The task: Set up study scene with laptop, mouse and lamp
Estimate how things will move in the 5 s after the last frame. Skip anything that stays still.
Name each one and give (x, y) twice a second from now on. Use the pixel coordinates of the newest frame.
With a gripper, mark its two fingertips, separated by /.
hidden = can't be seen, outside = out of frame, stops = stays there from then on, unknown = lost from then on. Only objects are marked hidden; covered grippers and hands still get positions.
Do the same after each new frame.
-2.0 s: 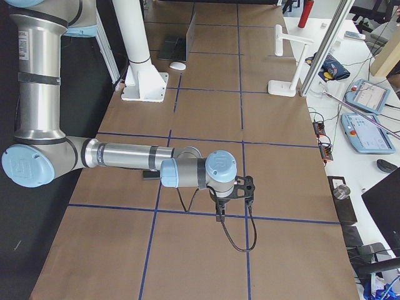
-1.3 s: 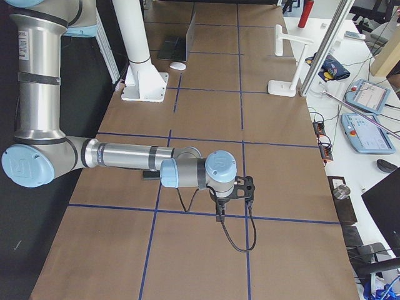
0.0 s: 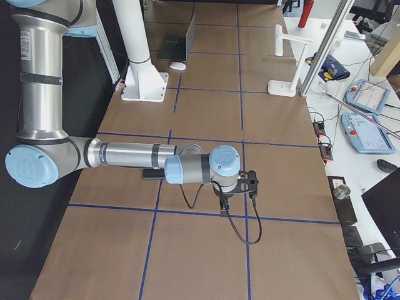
robot's left gripper: outside outside outside outside (192, 9)/(204, 12) (189, 15)/(201, 18) (185, 20)/(197, 23) (182, 23)/(194, 25) (181, 25)/(193, 28) (180, 28)/(191, 31) (186, 30)/(188, 30)
robot's right gripper: (224, 189)/(225, 211) (228, 184)/(229, 207) (228, 180)/(229, 202) stops

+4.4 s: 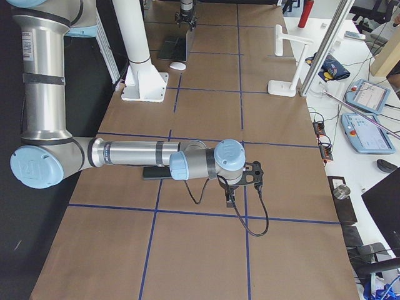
grey laptop: (179, 44) (183, 43) (188, 41) (195, 41) (208, 44) (220, 50) (232, 61) (232, 70) (230, 78) (229, 84) (230, 84)
robot's left gripper: (180, 27)/(191, 30) (184, 30)/(188, 31) (192, 26)/(193, 26) (205, 20)/(205, 20) (224, 21)/(225, 21) (236, 27)/(237, 27) (245, 39)/(246, 39) (244, 53)/(245, 53) (240, 61)/(241, 60) (242, 64)/(243, 64) (243, 65)/(243, 64)

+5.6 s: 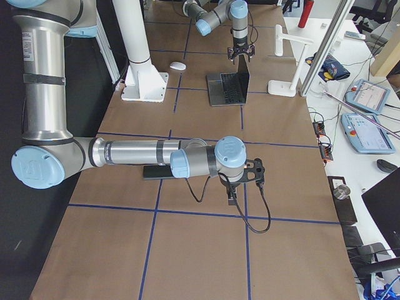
robot's left gripper: (236, 63)/(248, 61) (225, 48)/(239, 46) (212, 35)/(225, 37) (201, 35)/(210, 39) (196, 32)/(202, 38) (195, 32)/(201, 37) (192, 34)/(197, 40) (187, 36)/(192, 43) stops
robot's right gripper: (231, 177)/(232, 199) (233, 174)/(233, 196) (233, 164)/(232, 186) (224, 146)/(220, 165) (210, 136)/(206, 154) (187, 151)/(184, 168) (172, 160)/(170, 177) (166, 165)/(164, 182) (162, 168)/(160, 184) (160, 176)/(159, 180) (162, 172)/(162, 172)

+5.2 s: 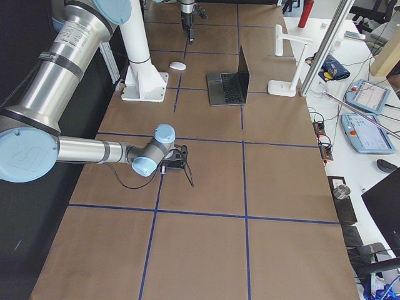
black mouse pad: (166, 159) (184, 141) (202, 123) (217, 114) (226, 113) (227, 116) (228, 118) stops
robot's left gripper: (186, 37)/(191, 44) (186, 37)/(191, 44) (187, 37)/(192, 44) (188, 37)/(193, 43) (188, 36)/(193, 43) (188, 36)/(193, 43) (187, 37)/(190, 45) (184, 43)/(183, 51) (182, 54)/(181, 61) (179, 58)/(177, 65) (179, 59)/(177, 67)
robot's right gripper: (166, 165)/(166, 165) (184, 144)/(184, 144) (199, 125)/(199, 126) (218, 118)/(218, 118) (226, 117)/(226, 118) (226, 113)/(227, 123) (231, 109)/(232, 123) (232, 104)/(232, 118) (236, 110)/(237, 124) (237, 117)/(239, 132) (237, 118)/(239, 132)

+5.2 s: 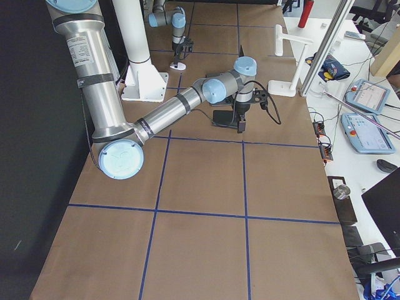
white computer mouse: (177, 66) (177, 66) (179, 65) (182, 64) (189, 70) (199, 81) (209, 92) (218, 99) (224, 106) (227, 109) (229, 111)
robot's left gripper: (179, 61)/(177, 68) (179, 62)/(177, 70) (178, 64)/(177, 69) (181, 61)/(180, 66) (193, 65)/(192, 70) (202, 77)/(201, 82) (211, 89)/(211, 94) (221, 99)/(222, 105) (227, 104)/(228, 109) (229, 107)/(230, 112) (229, 107)/(230, 112)
robot's right gripper: (237, 118)/(239, 133) (237, 118)/(240, 133) (238, 117)/(240, 132) (238, 118)/(240, 133) (235, 125)/(238, 140) (224, 148)/(229, 165) (212, 165)/(215, 184) (210, 169)/(213, 189) stops

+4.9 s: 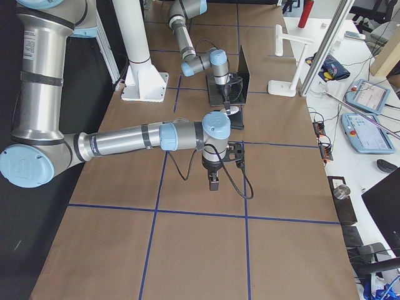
robot's left gripper: (229, 107)/(230, 112) (229, 107)/(230, 113) (229, 104)/(231, 112) (225, 101)/(227, 109) (216, 84)/(217, 91) (217, 62)/(218, 67) (221, 40)/(221, 46) (224, 26)/(223, 32) (226, 10)/(225, 16) outside/(221, 4) outside
robot's right gripper: (210, 168)/(212, 188) (210, 168)/(213, 188) (211, 168)/(214, 188) (216, 165)/(220, 184) (219, 165)/(222, 185) (218, 170)/(221, 190) (212, 179)/(213, 200) (205, 189)/(205, 211) (201, 190)/(200, 213) (203, 194)/(201, 217) (207, 201)/(205, 224)

